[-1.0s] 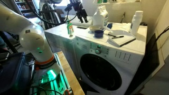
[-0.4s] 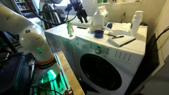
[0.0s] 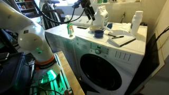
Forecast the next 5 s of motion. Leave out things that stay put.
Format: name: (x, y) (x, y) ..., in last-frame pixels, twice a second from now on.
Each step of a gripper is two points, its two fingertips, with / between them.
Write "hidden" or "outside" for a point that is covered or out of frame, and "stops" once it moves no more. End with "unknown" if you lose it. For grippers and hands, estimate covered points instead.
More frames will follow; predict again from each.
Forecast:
gripper: (94, 20)/(90, 20) (107, 23)/(102, 21) (109, 26)/(105, 24) (107, 30)/(102, 28) (111, 34)/(107, 32) (111, 36)/(109, 35) (110, 35)/(110, 35) (111, 35)/(108, 34) (112, 36)/(107, 32) (113, 36)/(109, 32) (116, 38)/(113, 35)

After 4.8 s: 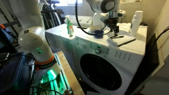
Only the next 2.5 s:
black marker with grey barrel: (118, 37) (119, 37) (118, 36) (106, 30) (96, 24) (94, 25)
gripper: (115, 36)/(111, 33) (116, 39)/(115, 38) (117, 37)/(116, 37) (111, 27)/(110, 27) (95, 25)/(94, 24) (94, 25)/(93, 25)

